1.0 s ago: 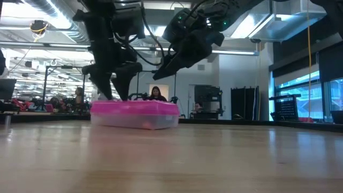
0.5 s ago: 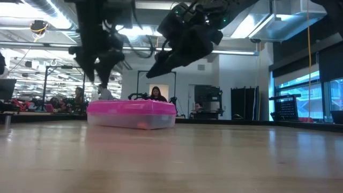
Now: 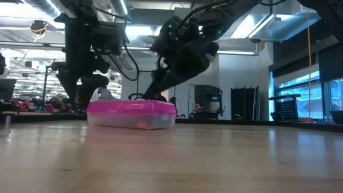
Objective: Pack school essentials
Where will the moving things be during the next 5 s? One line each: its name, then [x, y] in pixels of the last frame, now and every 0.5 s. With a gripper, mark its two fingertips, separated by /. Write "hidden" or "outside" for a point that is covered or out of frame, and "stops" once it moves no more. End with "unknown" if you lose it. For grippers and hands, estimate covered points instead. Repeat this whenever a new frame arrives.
clear pencil box with pink lid: [131, 114] [136, 114] [141, 114] [148, 114] [153, 115] stops
robot's left gripper: [74, 99]/[86, 106] [83, 105]/[94, 111] [91, 107]/[101, 110] [88, 102]/[99, 107] [90, 100]/[99, 105] [91, 99]/[99, 103] [93, 79]/[96, 81] [78, 60]/[78, 60] [71, 50]/[71, 50] [75, 28]/[75, 28] [83, 30]/[83, 30]
robot's right gripper: [160, 88]/[146, 95] [164, 98]/[156, 103] [169, 103]/[163, 107] [179, 103]/[174, 106] [188, 83]/[182, 89] [218, 42]/[211, 56] [227, 46]/[223, 58] [240, 44]/[239, 46] [253, 35]/[253, 35] [258, 22]/[258, 22] [258, 35]/[258, 35]

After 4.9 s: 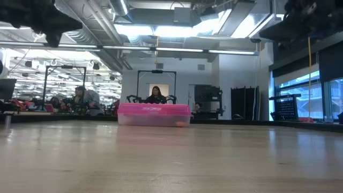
robot's left gripper: [81, 26]/[81, 26] [88, 37]/[88, 37] [93, 49]/[93, 49] stops
robot's right gripper: [260, 34]/[260, 34] [257, 42]/[257, 42] [259, 54]/[259, 54] [261, 64]/[261, 64] [262, 68]/[262, 68] stops

